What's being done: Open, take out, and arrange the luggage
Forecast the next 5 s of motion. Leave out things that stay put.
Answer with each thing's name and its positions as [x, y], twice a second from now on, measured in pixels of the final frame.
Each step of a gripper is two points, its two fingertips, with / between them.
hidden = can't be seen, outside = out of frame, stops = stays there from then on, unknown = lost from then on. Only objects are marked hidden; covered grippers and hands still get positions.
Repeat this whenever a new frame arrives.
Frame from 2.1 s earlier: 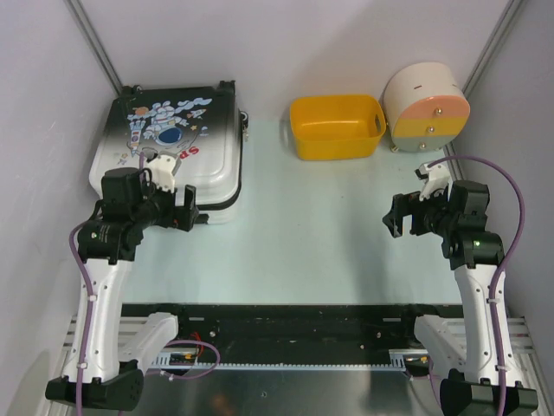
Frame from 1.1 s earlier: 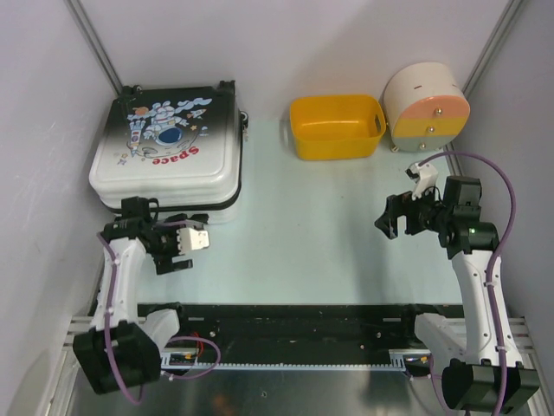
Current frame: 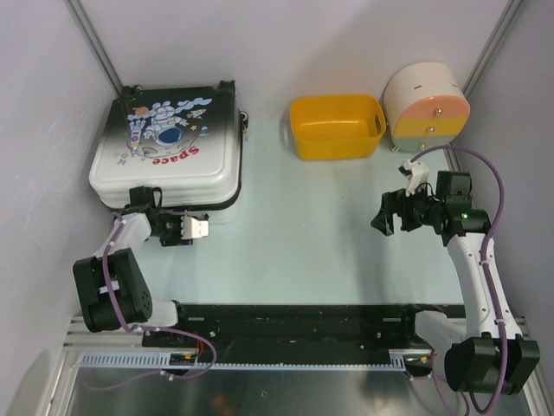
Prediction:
black and white space-print suitcase: [169, 153] [171, 164] [173, 177] [173, 177] [173, 177] [173, 177] [173, 177] [177, 179] [192, 188] [187, 203] [186, 207]
robot's left gripper: [183, 222]/[184, 238] [188, 244]/[188, 244] [200, 247]/[195, 272] [204, 209]/[209, 245] [137, 99]/[167, 105] [108, 113]/[134, 107] [118, 124]/[140, 116] [129, 124]/[149, 120] [157, 121]/[176, 122] [175, 124]/[196, 131] [192, 128]/[208, 137]
robot's right gripper: [372, 223]/[396, 213] [371, 223]/[395, 213] [369, 224]/[393, 214] [358, 220]/[381, 208] [318, 205]/[337, 189] [274, 212]/[285, 191] [261, 215]/[266, 193] [264, 218]/[264, 198] [257, 237]/[257, 227] [221, 280]/[219, 267] [275, 225]/[278, 212]

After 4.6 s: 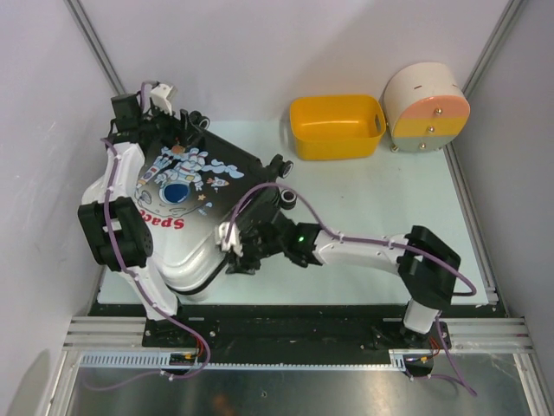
black and white space-print suitcase: [186, 207] [187, 207] [187, 207] [189, 205] [202, 204] [212, 203] [208, 201] stops
robot's left gripper: [185, 126]/[203, 134] [195, 128]/[210, 137] [199, 124]/[218, 134] [174, 125]/[193, 126] [194, 122]/[209, 124] [214, 121]/[232, 124] [194, 138]/[216, 144] [199, 157]/[219, 161] [197, 163]/[218, 169] [201, 172]/[221, 177] [196, 177]/[217, 181]
robot's right gripper: [226, 272]/[225, 259] [286, 221]/[290, 209] [301, 219]/[306, 205] [297, 224]/[302, 210] [280, 251]/[282, 239] [249, 269]/[250, 260] [217, 268]/[218, 260] [273, 249]/[278, 240] [269, 248]/[273, 242] [267, 244]/[270, 240] [274, 241]/[274, 241]

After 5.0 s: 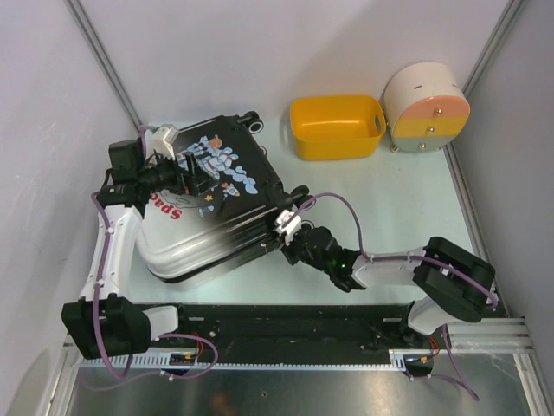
black and white space-print suitcase: [205, 199] [207, 198] [212, 198] [214, 197] [216, 194] [218, 192] [218, 192] [218, 192] [203, 190] [189, 187] [183, 189]
robot's left gripper: [196, 177]/[216, 180] [185, 163]/[207, 166] [183, 158]/[205, 161] [183, 154]/[204, 157] [183, 152]/[204, 153] [183, 147]/[203, 149] [160, 149]/[182, 145] [132, 198]/[147, 179] [126, 198]/[138, 177] [125, 147]/[145, 134] [158, 126]/[184, 130]
robot's right gripper: [274, 241]/[274, 241] [297, 221]/[297, 221] [302, 212]/[302, 212] [301, 206]/[301, 206] [302, 187]/[302, 187] [294, 183]/[297, 177] [307, 188]/[315, 179] [309, 194]/[316, 195] [283, 218]/[288, 219] [258, 243]/[264, 241] [234, 256]/[242, 249]

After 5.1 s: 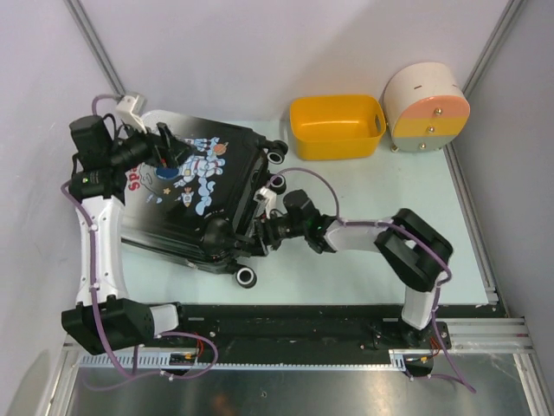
robot's left gripper: [172, 140]/[196, 146] [201, 158]/[221, 170] [201, 157]/[222, 169] [201, 158]/[221, 169] [201, 160]/[222, 170] [201, 163]/[222, 173] [196, 165]/[217, 173] [190, 168]/[211, 174] [189, 168]/[211, 174] [197, 167]/[219, 178] [258, 199]/[267, 225]
robot's right gripper: [242, 253]/[249, 245] [266, 233]/[270, 218] [240, 254]/[242, 240] [239, 251]/[243, 238] [243, 251]/[247, 238] [239, 248]/[242, 240] [250, 236]/[251, 235] [264, 217]/[264, 216] [265, 205]/[265, 205] [266, 201]/[266, 201] [259, 204]/[259, 204]

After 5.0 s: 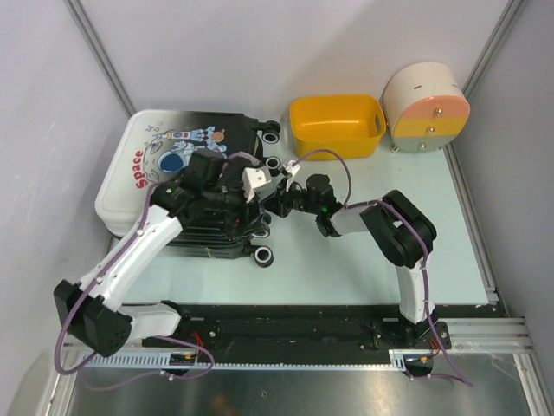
black and white space-print suitcase: [183, 183] [182, 187] [181, 190] [180, 190] [179, 190] [179, 190] [179, 190] stops
robot's left gripper: [260, 200]/[268, 226] [261, 219]/[264, 238] [247, 237]/[247, 256] [246, 238]/[246, 256] [244, 239]/[244, 257] [244, 239]/[244, 257] [244, 239]/[244, 257] [238, 244]/[237, 262] [235, 250]/[233, 268] stops
robot's right gripper: [258, 204]/[259, 204] [259, 207]/[259, 207] [263, 218]/[263, 217] [248, 218]/[254, 205] [246, 222]/[254, 205] [250, 233]/[258, 214] [247, 225]/[252, 215] [254, 222]/[254, 222] [261, 225]/[261, 225] [258, 218]/[259, 216] [271, 205]/[271, 204]

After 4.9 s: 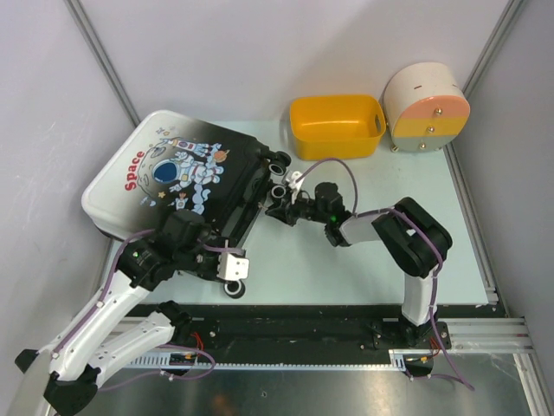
black and white space-print suitcase: [178, 194] [178, 194] [177, 193] [173, 191] [171, 190] [171, 190] [171, 190] [171, 190] [176, 205] [186, 205] [186, 205]
robot's left gripper: [233, 250]/[231, 269] [233, 250]/[231, 269] [233, 250]/[231, 268] [234, 242]/[231, 260] [238, 210]/[238, 244] [259, 146]/[260, 175] [271, 137]/[267, 164] [275, 148]/[272, 161] [288, 196]/[281, 211] [292, 221]/[283, 235] [290, 224]/[281, 238]
robot's right gripper: [266, 210]/[267, 209] [281, 182]/[281, 181] [282, 169]/[283, 169] [272, 151]/[272, 151] [273, 147]/[273, 147] [280, 141]/[280, 141] [280, 144]/[287, 138] [293, 141]/[302, 131] [307, 183]/[312, 170] [293, 204]/[288, 194] [286, 213]/[280, 209]

